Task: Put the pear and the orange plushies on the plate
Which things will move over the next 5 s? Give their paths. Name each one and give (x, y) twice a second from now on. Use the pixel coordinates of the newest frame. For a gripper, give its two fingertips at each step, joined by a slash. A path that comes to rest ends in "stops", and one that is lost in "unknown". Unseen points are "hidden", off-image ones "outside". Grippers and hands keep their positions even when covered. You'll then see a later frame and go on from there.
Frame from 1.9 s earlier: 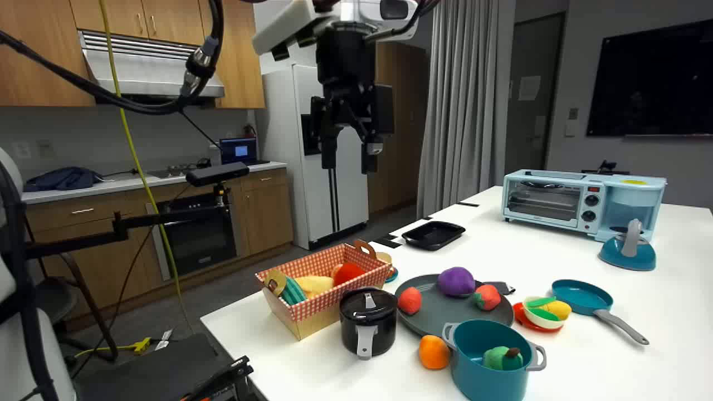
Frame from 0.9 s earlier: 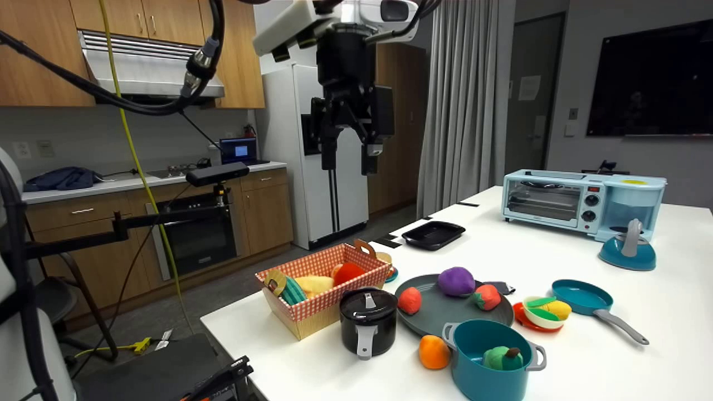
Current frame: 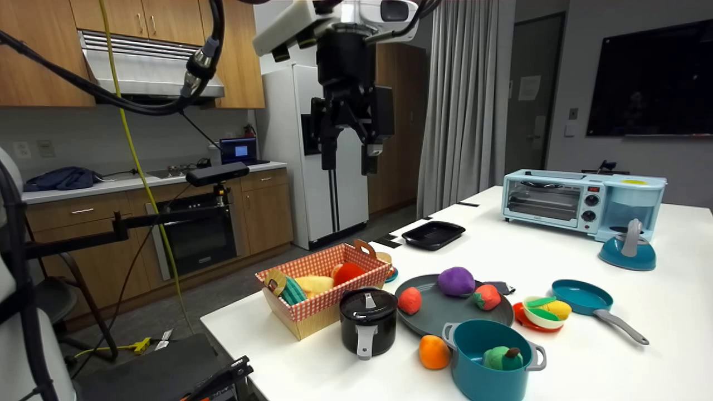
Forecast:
gripper: (370, 174)/(333, 170) (377, 189)/(341, 182) (421, 221)/(389, 207) (452, 259)/(428, 237) (481, 291)/(463, 262) (495, 320)/(479, 288) (498, 336)/(488, 313) (501, 353)/(488, 322) (497, 363)/(491, 343) (508, 374)/(499, 345) (514, 370)/(510, 361)

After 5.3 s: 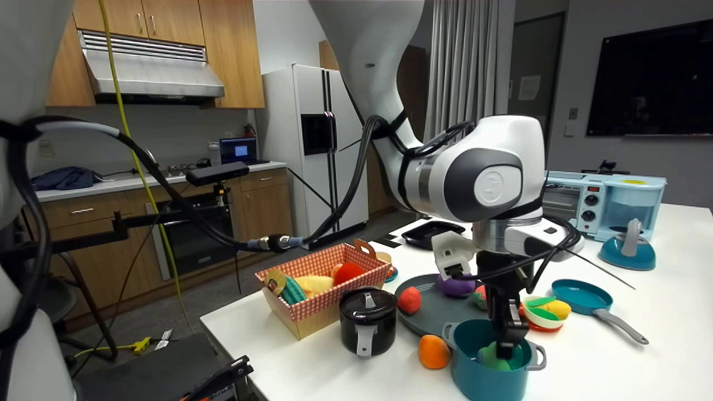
green pear plushie: (496, 361) (484, 309) (491, 249) (465, 255) (462, 288) (434, 310) (427, 311) stops
gripper: (505, 358)/(503, 354) (486, 297)/(483, 295) (495, 234)/(492, 233) (465, 246)/(462, 245) (472, 268)/(460, 263) (471, 263)/(443, 255) (446, 241)/(419, 236) (400, 214)/(379, 207) (369, 224)/(353, 212) (363, 227)/(343, 216) (366, 236)/(346, 224)

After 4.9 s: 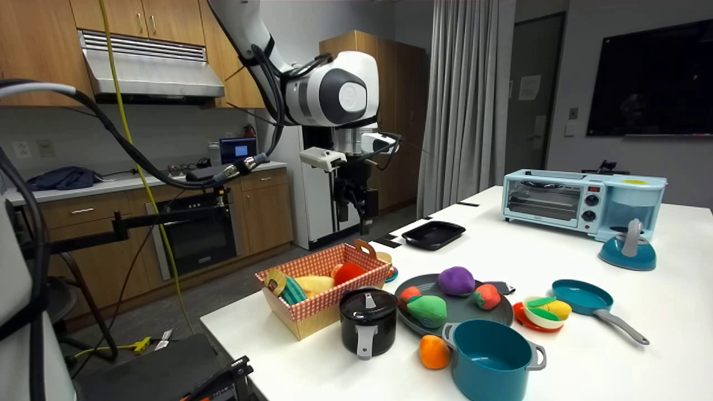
round red-orange plushie: (349, 277) (349, 277) (349, 277) (349, 277) (350, 276) (353, 266) (358, 250) (362, 234) (394, 221) (427, 230) (439, 250)
gripper: (365, 233)/(345, 221) (369, 248)/(350, 234) (358, 254)/(342, 238) (347, 271)/(334, 253) (356, 287)/(341, 267) (362, 281)/(353, 268) (364, 276)/(360, 272) (356, 240)/(354, 237) (391, 212)/(389, 209) (430, 228)/(428, 225) (439, 247)/(434, 235)

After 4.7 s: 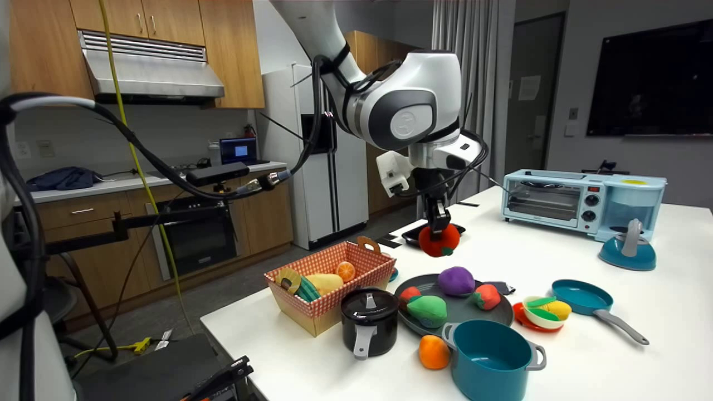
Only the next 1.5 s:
round red-orange plushie: (439, 239) (439, 259) (439, 278) (439, 294)
gripper: (436, 239)/(434, 234) (440, 250)/(433, 232) (434, 256)/(425, 231) (415, 249)/(408, 224)

